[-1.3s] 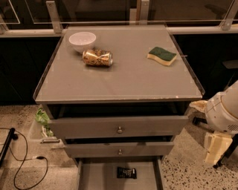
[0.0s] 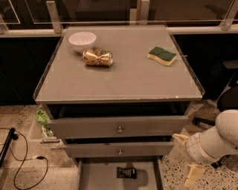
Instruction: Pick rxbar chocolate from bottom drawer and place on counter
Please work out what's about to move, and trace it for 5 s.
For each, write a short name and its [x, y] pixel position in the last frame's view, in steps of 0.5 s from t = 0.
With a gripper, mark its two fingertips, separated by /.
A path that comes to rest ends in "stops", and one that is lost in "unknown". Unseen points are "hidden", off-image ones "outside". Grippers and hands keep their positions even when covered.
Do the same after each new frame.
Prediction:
robot gripper: [173, 136]/[187, 187] [169, 141]/[180, 188] [164, 147]/[174, 189] [162, 150]/[169, 189] [158, 154]/[164, 189] [152, 159]/[157, 189] [150, 163]/[154, 189] [148, 164]/[151, 189] [144, 162]/[146, 189] [140, 161]/[140, 189] [136, 160]/[137, 189]

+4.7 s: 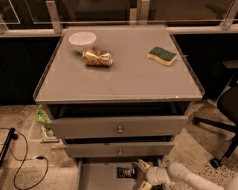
black rxbar chocolate bar: [126, 173] [126, 173] [126, 173] [126, 173] [126, 173] [126, 173] [126, 174] [126, 175] [126, 175] [129, 176] [138, 178]
robot gripper: [138, 160]/[139, 189] [135, 160]/[136, 189] [132, 160]/[132, 189] [130, 160]/[130, 189] [129, 160]/[129, 189] [127, 166]/[126, 185] [126, 170]/[125, 182] [126, 170]/[125, 181] [126, 171]/[126, 181] [129, 171]/[129, 182] [137, 173]/[138, 185]

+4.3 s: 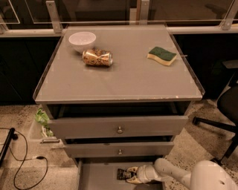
black rxbar chocolate bar: [127, 175] [135, 177] [142, 176] [146, 175] [147, 176] [148, 162] [148, 157] [148, 151] [145, 135] [149, 113] [151, 102]
robot gripper: [127, 170]/[126, 181] [135, 173]/[135, 184] [142, 171]/[142, 184] [146, 169]/[146, 182] [145, 169]/[147, 183] [147, 154]/[148, 170] [147, 149]/[149, 164] [145, 143]/[148, 158] [143, 126]/[146, 143] [147, 103]/[150, 121] [149, 92]/[152, 110]

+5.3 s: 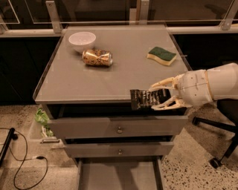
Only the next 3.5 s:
black rxbar chocolate bar: [151, 99] [145, 82] [140, 72] [136, 68] stops
robot gripper: [149, 89]/[152, 108] [144, 74]/[146, 90] [140, 65]/[140, 79] [137, 61]/[136, 74] [136, 61]/[135, 72] stops

